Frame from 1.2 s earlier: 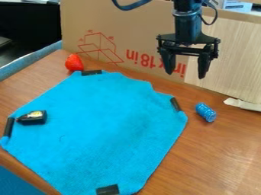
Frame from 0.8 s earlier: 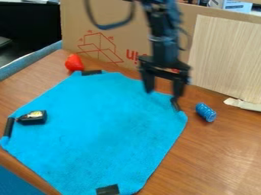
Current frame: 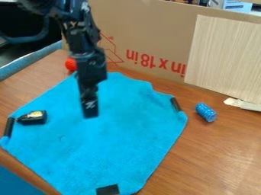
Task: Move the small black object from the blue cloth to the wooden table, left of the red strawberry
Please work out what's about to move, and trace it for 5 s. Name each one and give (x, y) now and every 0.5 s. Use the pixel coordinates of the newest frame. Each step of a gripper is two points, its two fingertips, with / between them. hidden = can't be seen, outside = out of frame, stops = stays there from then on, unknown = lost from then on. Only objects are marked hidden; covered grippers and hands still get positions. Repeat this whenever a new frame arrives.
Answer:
small black bottle: (33, 118) (33, 118) (33, 118) (33, 118) (33, 118) (34, 116) (57, 115) (111, 129) (177, 147) (159, 133) (141, 119)
blue cloth: (95, 129) (95, 129) (95, 129) (95, 129) (95, 129) (95, 129) (95, 129) (103, 131) (139, 141) (146, 143) (152, 144)
small blue can: (206, 112) (206, 112) (206, 112) (206, 112) (206, 112) (206, 112) (206, 112) (210, 112) (228, 113) (237, 116) (245, 120)
black robot gripper: (89, 109)/(91, 117) (65, 113)/(63, 122) (46, 103)/(43, 111) (41, 114)/(36, 123) (38, 121)/(34, 129) (40, 119)/(38, 125) (64, 117)/(63, 123) (118, 130)/(119, 136) (182, 149)/(188, 155) (164, 135)/(170, 140) (145, 122)/(152, 126)

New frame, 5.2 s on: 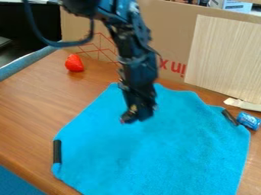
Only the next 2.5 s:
small black bottle: (134, 114) (125, 93) (110, 80) (82, 78) (44, 74) (25, 84)
black robot gripper: (138, 116)/(145, 121) (127, 95)/(134, 98) (111, 82)/(118, 84) (83, 81)/(90, 82) (46, 76)/(53, 77) (27, 84)/(33, 86)

